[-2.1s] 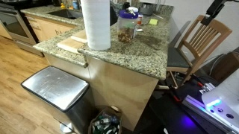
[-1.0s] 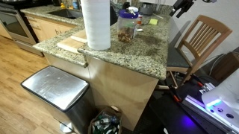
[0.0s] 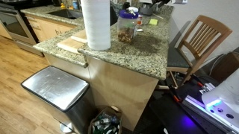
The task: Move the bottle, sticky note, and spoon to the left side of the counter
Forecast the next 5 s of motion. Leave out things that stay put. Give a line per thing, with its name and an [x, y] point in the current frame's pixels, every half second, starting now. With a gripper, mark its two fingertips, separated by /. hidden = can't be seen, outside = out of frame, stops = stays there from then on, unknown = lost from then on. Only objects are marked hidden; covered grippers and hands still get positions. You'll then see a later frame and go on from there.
white bottle with orange label: [139, 19] [139, 19] [139, 19] [139, 19] [139, 19] [139, 19] [139, 19] [141, 16] [146, 10] [157, 12] [169, 27]
gripper: [158, 6]/[150, 6] [155, 11]/[147, 11] [145, 17]/[136, 14] [149, 17]/[140, 15] [148, 17]/[139, 15] [145, 15]/[136, 14] [143, 17]/[137, 16] [142, 17]/[137, 16] [147, 9]/[141, 8] [162, 7]/[156, 5] [173, 23]/[170, 20]

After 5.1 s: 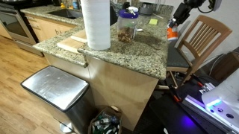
white bottle with orange label: [172, 31] [158, 36] [141, 31] [137, 37] [138, 44] stops
gripper: [172, 29]/[170, 27] [158, 34]/[157, 34] [142, 27]/[141, 30] [138, 33]/[138, 36] [138, 40]/[138, 44] [139, 41]/[138, 46] [142, 48]/[139, 54] [142, 48]/[137, 54] [141, 45]/[136, 52] [139, 41]/[134, 48] [136, 13]/[129, 17]

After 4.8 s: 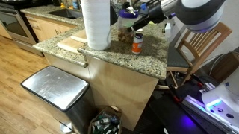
gripper: [135, 24]/[129, 30] [145, 3]/[136, 4] outside outside [162, 7]/[153, 2] [163, 10]/[155, 5] [163, 14]/[155, 11] [158, 19]/[150, 17] [157, 21]/[148, 20] [156, 22]/[150, 22] [156, 20]/[154, 20]

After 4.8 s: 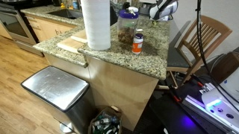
yellow sticky note pad: hidden hidden hidden [167, 10] [164, 10] [163, 17] [157, 32] [150, 39] [148, 42] stops
gripper: [156, 22]/[153, 22] [161, 13]/[159, 13] [172, 9]/[170, 9] [172, 14]/[171, 14] [167, 14]/[166, 13] [170, 19]/[169, 18] [163, 37]/[163, 37] [154, 41]/[153, 42] [152, 42]/[151, 43] [152, 45]/[151, 48] [152, 43]/[150, 48]

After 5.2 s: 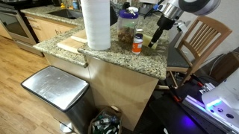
gripper: [151, 42]/[149, 47] [168, 19]/[166, 22] [176, 5]/[173, 9] [166, 12]/[162, 16] [158, 11]/[153, 14] [155, 17]/[150, 20] [146, 18]/[140, 22] [143, 21]/[137, 25] [139, 27]/[133, 30] [138, 28]/[134, 30] [135, 29]/[134, 29]

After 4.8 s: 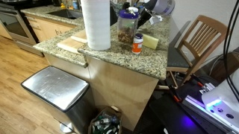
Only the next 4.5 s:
white plastic spoon: hidden hidden hidden [164, 22] [165, 27] [162, 33] [159, 39] [158, 43] stops
gripper: [136, 28]/[134, 29] [135, 29]/[135, 29] [143, 19]/[142, 19] [164, 20]/[164, 19] [171, 30]/[171, 30] [162, 39]/[162, 39] [157, 41]/[157, 41] [157, 42]/[156, 43] [158, 39]/[156, 41] [156, 30]/[150, 31]

